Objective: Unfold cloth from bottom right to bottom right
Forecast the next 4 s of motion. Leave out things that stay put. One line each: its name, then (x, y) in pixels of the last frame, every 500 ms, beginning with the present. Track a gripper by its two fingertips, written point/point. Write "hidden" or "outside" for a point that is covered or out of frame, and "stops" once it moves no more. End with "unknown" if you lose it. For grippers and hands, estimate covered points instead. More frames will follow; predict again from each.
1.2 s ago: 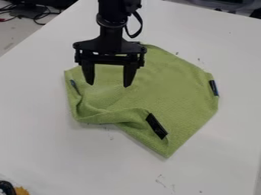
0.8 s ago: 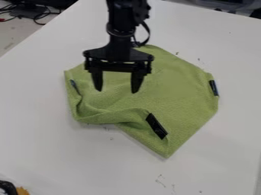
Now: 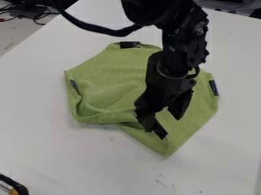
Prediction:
green cloth: (145, 94) (145, 94) (144, 94) (142, 98) (141, 105) (139, 111) (138, 115) stops
black robot gripper: (148, 132)/(178, 120) (148, 143)/(175, 130) (146, 142)/(165, 134) (143, 148)/(154, 142) (138, 162)/(148, 154) (133, 177)/(142, 166) (125, 178)/(139, 168) (114, 161)/(141, 156) (104, 144)/(142, 145)

